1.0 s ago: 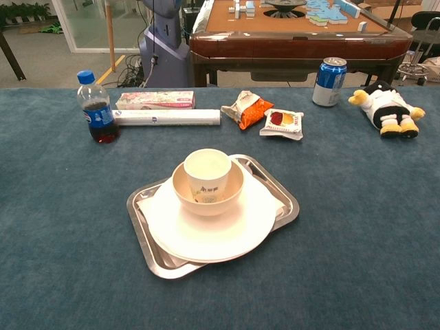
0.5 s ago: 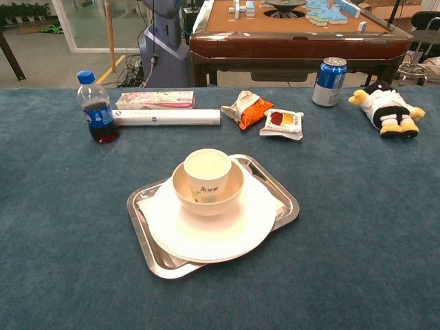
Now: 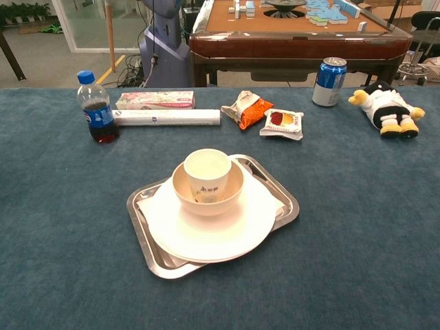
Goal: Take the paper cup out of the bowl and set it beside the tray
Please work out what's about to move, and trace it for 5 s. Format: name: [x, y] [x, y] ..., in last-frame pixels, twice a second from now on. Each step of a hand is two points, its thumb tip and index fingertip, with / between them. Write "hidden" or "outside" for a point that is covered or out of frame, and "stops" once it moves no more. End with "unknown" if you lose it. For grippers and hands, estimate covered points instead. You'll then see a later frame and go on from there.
white paper cup: [208, 178] [208, 178] [208, 178] [208, 178] [208, 178] [208, 178] [208, 178] [205, 179] [200, 179] [199, 178] [195, 177]
left robot hand: outside [25, 151]/[71, 82] [92, 184]/[137, 129] [139, 208]/[182, 160] [166, 202]/[205, 160] [184, 202]/[221, 165] [185, 194]/[216, 164] [182, 197]/[204, 175] [181, 197]/[190, 183] [182, 193]/[184, 186] [181, 190]/[180, 185]

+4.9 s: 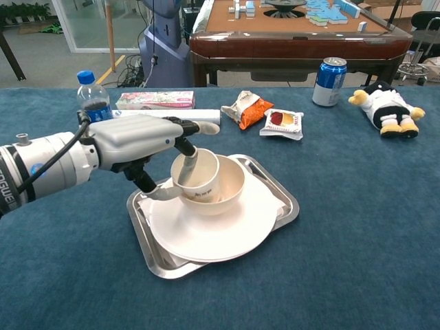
white paper cup: [197, 177] [191, 176] [188, 172] [174, 144] [151, 133] [155, 139] [152, 149] [157, 153] stops
left robot hand: [181, 190]/[181, 185] [181, 190]/[179, 184] [182, 185]/[176, 178] [168, 157]/[161, 148] [152, 144]/[143, 137] [155, 149]/[147, 143] [155, 160]/[148, 153] [157, 166]/[160, 157] [157, 163]/[169, 151] [137, 137]/[155, 121] outside

